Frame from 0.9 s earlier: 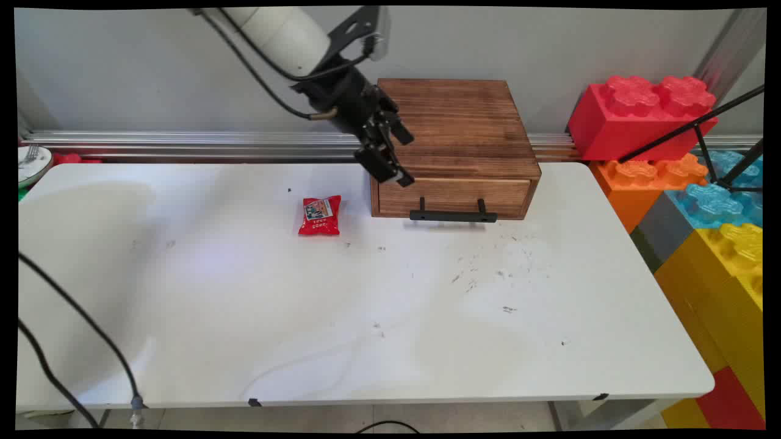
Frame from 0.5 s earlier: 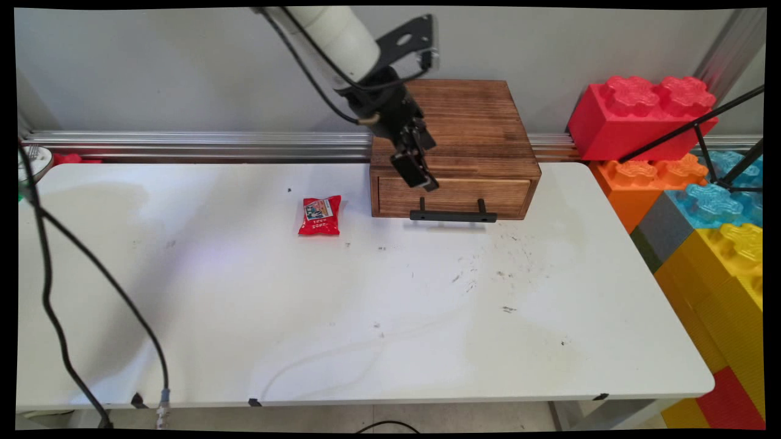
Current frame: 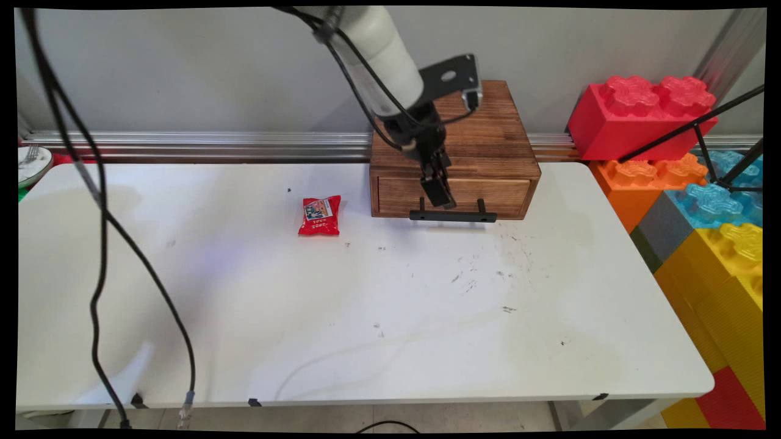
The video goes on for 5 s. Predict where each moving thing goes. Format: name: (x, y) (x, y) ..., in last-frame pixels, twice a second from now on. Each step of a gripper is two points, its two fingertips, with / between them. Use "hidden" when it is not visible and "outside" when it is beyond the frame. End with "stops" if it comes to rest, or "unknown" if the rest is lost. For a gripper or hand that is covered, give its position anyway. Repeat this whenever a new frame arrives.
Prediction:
wooden drawer with black handle: (448, 159) (448, 159) (448, 159) (448, 159) (448, 159) (449, 164) (451, 175) (453, 187) (455, 201) (457, 212) (459, 223)
blue box: hidden hidden hidden hidden hidden hidden hidden hidden (455, 185) (457, 197) (458, 207)
orange snack packet: hidden hidden hidden hidden hidden hidden hidden hidden (466, 215) (468, 227) (469, 239)
black robot gripper: (449, 206)/(444, 165) (450, 222)/(445, 183) (453, 234)/(448, 196) (456, 243)/(450, 205) (457, 249)/(451, 212) (458, 260)/(451, 220) (457, 276)/(451, 234) (458, 295)/(451, 251) (458, 318)/(451, 271) (459, 338)/(452, 285) (461, 357)/(453, 300)

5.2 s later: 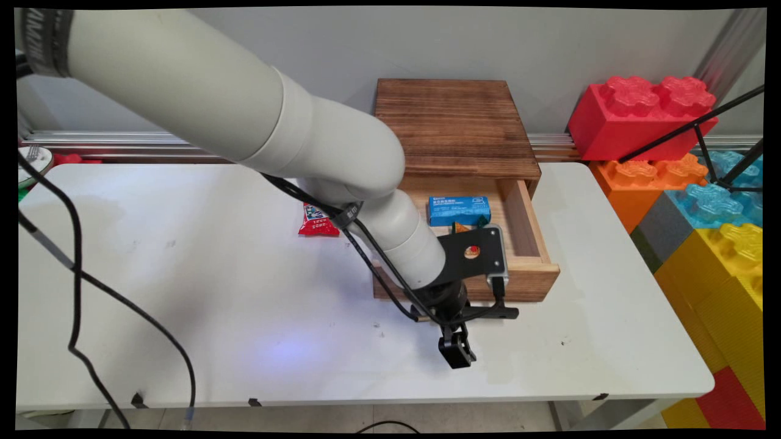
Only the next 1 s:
wooden drawer with black handle: (460, 228) (461, 237) (462, 244)
orange snack packet: (470, 243) (471, 252) (472, 259)
black robot gripper: (461, 365)/(453, 306) (462, 382)/(454, 320) (461, 392)/(453, 329)

